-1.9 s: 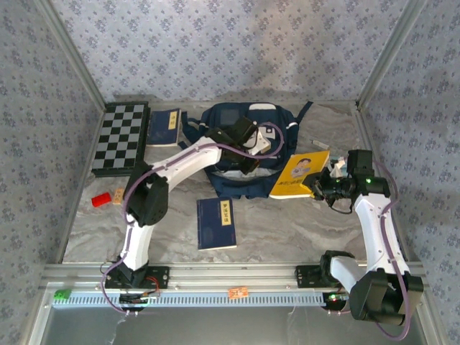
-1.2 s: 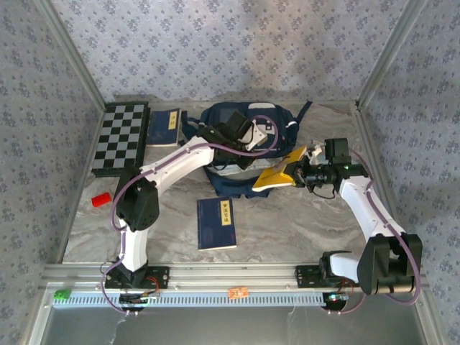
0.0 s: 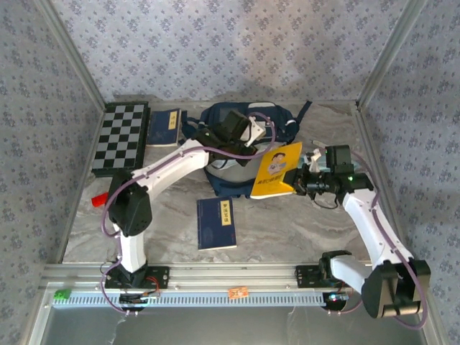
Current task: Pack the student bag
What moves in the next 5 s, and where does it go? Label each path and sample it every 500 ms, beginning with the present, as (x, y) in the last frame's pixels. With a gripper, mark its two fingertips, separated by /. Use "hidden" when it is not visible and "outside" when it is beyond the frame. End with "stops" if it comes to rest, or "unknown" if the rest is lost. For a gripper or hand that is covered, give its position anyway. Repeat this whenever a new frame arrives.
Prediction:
yellow book: (277, 171) (258, 164) (239, 157) (237, 157) (234, 158) (236, 154) (237, 149) (238, 147) hidden hidden hidden
robot's left gripper: (251, 151)/(251, 151) (246, 137)/(246, 137) (246, 131)/(247, 131) (244, 132)/(245, 132) (245, 136)/(245, 136) (245, 134)/(245, 134) (244, 138)/(244, 138) (241, 149)/(242, 150) (233, 154)/(243, 156) (191, 206)/(202, 203) (193, 226)/(202, 221)
robot's right gripper: (280, 181)/(281, 183) (257, 183)/(258, 184) (240, 163)/(242, 165) (242, 165)/(255, 170) (240, 183)/(244, 183) (239, 169)/(240, 169) (238, 170)/(244, 171) (256, 182)/(269, 184) (264, 191)/(278, 195) (241, 218)/(253, 220) (224, 226)/(236, 227)

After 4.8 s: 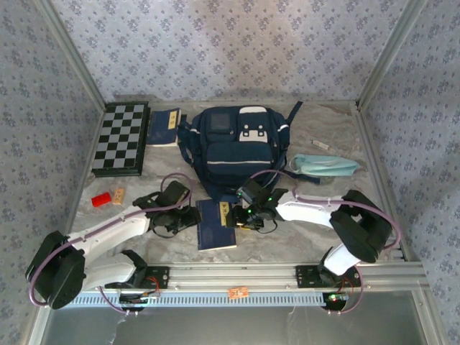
navy book with yellow label: (216, 224) (212, 224) (210, 224) (205, 225) (201, 226) (198, 224) (204, 202) (221, 174) (219, 166) (223, 160) (227, 152)
robot's left gripper: (187, 225)/(198, 220) (194, 228)/(203, 224) (191, 229)/(199, 225) (184, 235)/(192, 231) (179, 238)/(187, 234) (178, 238)/(187, 232) (167, 214)/(179, 203) (184, 189)/(194, 178) (202, 179)/(209, 172) (212, 168)/(213, 167) (220, 156)/(221, 155)
robot's right gripper: (229, 225)/(241, 226) (220, 225)/(231, 226) (219, 225)/(227, 226) (215, 229)/(220, 230) (206, 228)/(211, 228) (206, 226)/(206, 226) (211, 205)/(211, 205) (232, 178)/(233, 178) (233, 169)/(233, 169) (237, 166)/(241, 169) (236, 163)/(247, 174)

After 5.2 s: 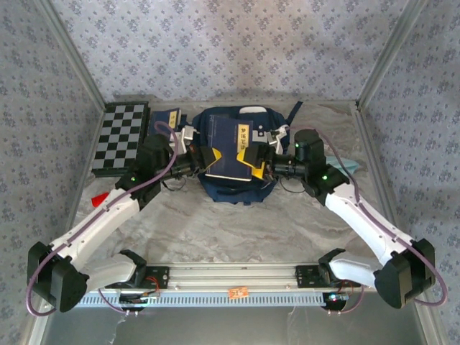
navy book with yellow label: (229, 148) (247, 158) (266, 168) (284, 178) (285, 179) (282, 179) (272, 180) (262, 181) (250, 169) (240, 160) (239, 155)
robot's left gripper: (219, 156)/(220, 155) (219, 163)/(220, 162) (212, 163)/(227, 164) (232, 165)/(243, 179) (242, 163)/(251, 178) (246, 168)/(249, 173) (249, 154)/(249, 155) (249, 131)/(249, 131) stops
robot's right gripper: (238, 157)/(245, 167) (244, 167)/(245, 168) (269, 174)/(270, 175) (293, 186)/(293, 187) (293, 188)/(294, 189) (294, 189)/(295, 189) (294, 189)/(294, 189) (271, 188)/(271, 188) (249, 169)/(250, 169) (248, 167)/(258, 172) (246, 184)/(248, 184)

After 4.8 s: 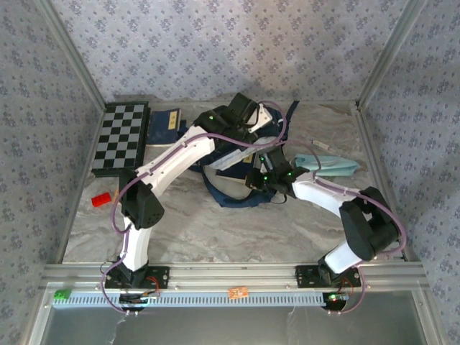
navy backpack: (239, 155) (239, 155) (239, 157) (239, 157) (239, 157) (239, 157) (239, 157) (241, 161) (245, 166) stops
navy book with yellow label: (239, 160) (239, 147) hidden hidden hidden hidden hidden hidden hidden hidden hidden
navy book with yellow label: (163, 127) (163, 127) (163, 127) (163, 127) (163, 127) (163, 127) (163, 129) (164, 142) (165, 159) (167, 164) (167, 165)
light teal pencil case: (326, 165) (326, 165) (326, 165) (326, 165) (326, 165) (326, 165) (326, 165) (328, 165) (333, 164) stops
robot's left gripper: (248, 133)/(248, 133) (247, 133)/(247, 133) (241, 138)/(248, 144) (177, 127)/(193, 129) (165, 127)/(180, 128) (162, 126)/(178, 126) (168, 133)/(178, 133) (174, 146)/(179, 144) (174, 173)/(186, 166) (154, 169)/(170, 160) (150, 158)/(169, 151)
robot's right gripper: (248, 182)/(251, 183) (245, 170)/(245, 170) (248, 181)/(255, 182) (249, 184)/(261, 185) (232, 177)/(245, 179) (232, 176)/(244, 178) (232, 178)/(244, 180) (234, 181)/(246, 183) (241, 187)/(254, 189) (237, 195)/(250, 196) (238, 194)/(251, 195)

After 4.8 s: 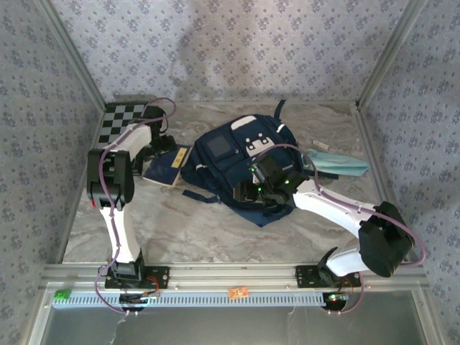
navy book with yellow label: (167, 164) (167, 167) (167, 193) (167, 213) (167, 213) (167, 213) (167, 213) (168, 212) (169, 211) (172, 203) (187, 182)
robot's left gripper: (152, 158)/(170, 151) (152, 165)/(169, 157) (148, 193)/(162, 184) (145, 214)/(160, 205) (148, 225)/(160, 214) (153, 230)/(163, 221) (153, 230)/(162, 222) (153, 230)/(162, 222) (153, 230)/(162, 221) (145, 222)/(156, 209) (146, 189)/(154, 170)
robot's right gripper: (237, 194)/(250, 195) (240, 192)/(253, 194) (242, 194)/(254, 195) (217, 202)/(228, 202) (179, 204)/(187, 203) (175, 206)/(185, 205) (169, 208)/(179, 207) (175, 216)/(184, 215) (176, 217)/(180, 217) (171, 210)/(171, 210) (171, 168)/(171, 168)

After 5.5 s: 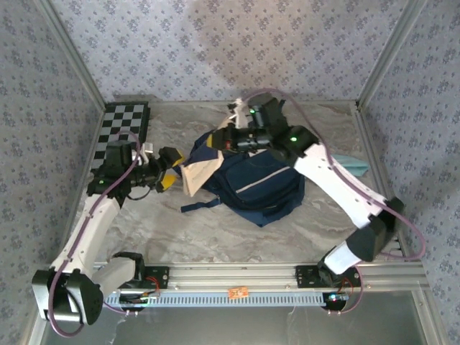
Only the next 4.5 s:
navy book with yellow label: (205, 158) (243, 175) (237, 185) (240, 187) (244, 185) (251, 173) (259, 147) (261, 147) (276, 157) (309, 177)
robot's left gripper: (175, 176)/(183, 158) (189, 179)/(200, 160) (205, 195)/(218, 181) (221, 201)/(230, 192) (233, 192)/(235, 190) (238, 176)/(239, 175) (249, 153)/(249, 152) (246, 158)/(246, 158) (237, 168)/(245, 166) (256, 183)/(267, 194)
robot's right gripper: (208, 144)/(208, 144) (230, 159)/(231, 159) (245, 194)/(245, 194) (250, 197)/(250, 197) (252, 197)/(254, 198) (260, 179)/(274, 191) (261, 157)/(268, 174) (269, 153)/(270, 161) (282, 166)/(282, 167) (316, 186)/(317, 187)

